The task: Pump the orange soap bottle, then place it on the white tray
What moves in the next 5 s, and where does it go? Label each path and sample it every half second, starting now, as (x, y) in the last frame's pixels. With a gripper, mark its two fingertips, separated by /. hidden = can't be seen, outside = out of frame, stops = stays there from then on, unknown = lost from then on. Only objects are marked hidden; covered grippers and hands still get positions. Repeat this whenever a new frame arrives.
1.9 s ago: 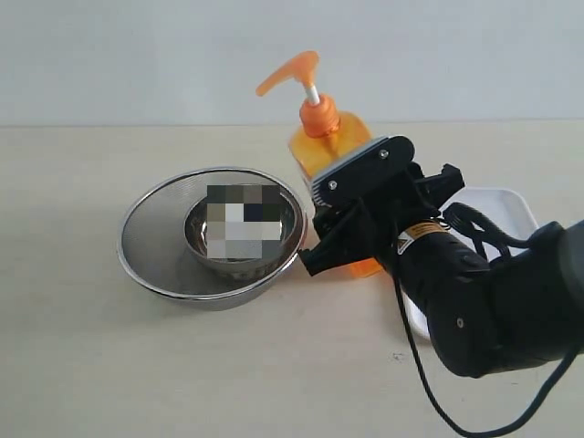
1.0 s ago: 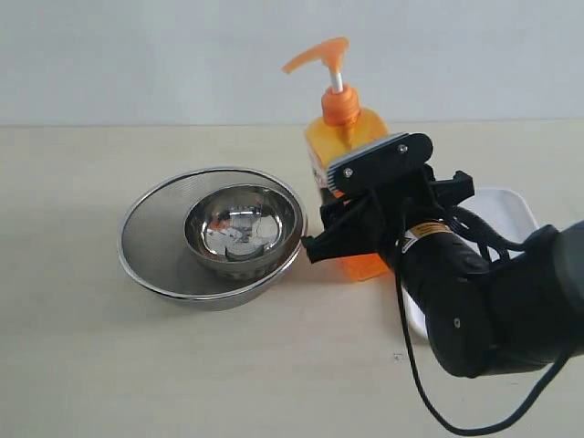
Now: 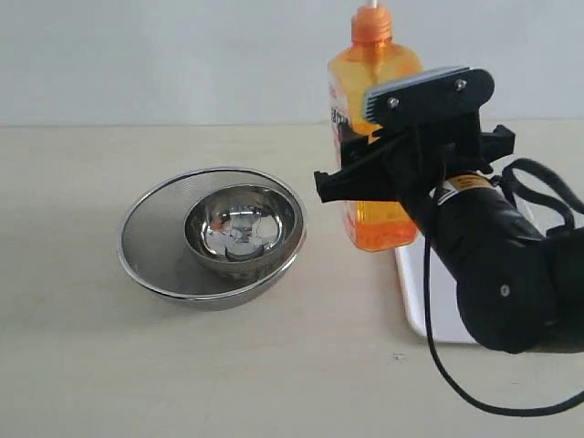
orange soap pump bottle: (377, 129) (445, 105) (507, 83) (499, 124) (488, 159) (488, 163) (481, 163) (481, 163) (482, 168) (485, 179) (485, 181)
robot's right gripper: (342, 130)/(403, 113) (407, 62)/(483, 48) (492, 43)/(567, 39) (464, 113)/(531, 106) (448, 151)/(509, 143) (453, 148)/(513, 142) (450, 152)/(510, 146) (448, 152)/(508, 146) (447, 154)/(506, 147) (433, 186)/(507, 177) (433, 188)/(507, 179)

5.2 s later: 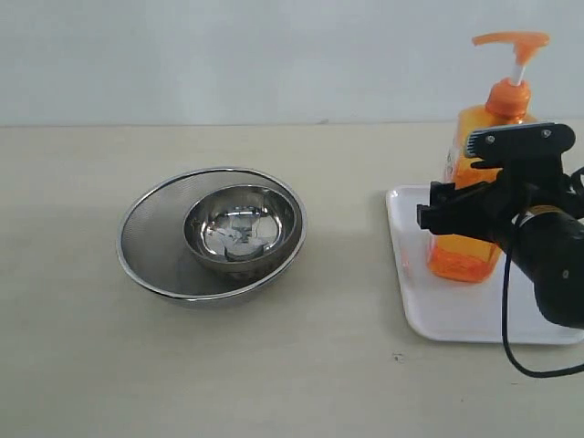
robot's right gripper: (436, 188)/(510, 181) (444, 155)/(523, 149) (450, 153)/(532, 148) (443, 159)/(524, 154) (446, 150)/(548, 145) (441, 155)/(543, 148) (428, 155)/(530, 144) (460, 197)/(464, 196) (541, 257)/(543, 256) (579, 287)/(580, 286) (576, 292)/(577, 291)

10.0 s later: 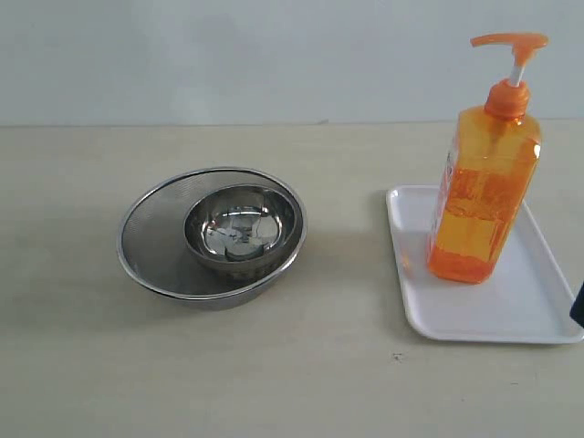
robot's right gripper: (576, 292)/(577, 291) (580, 287)/(581, 286) outside outside outside outside outside outside outside stops

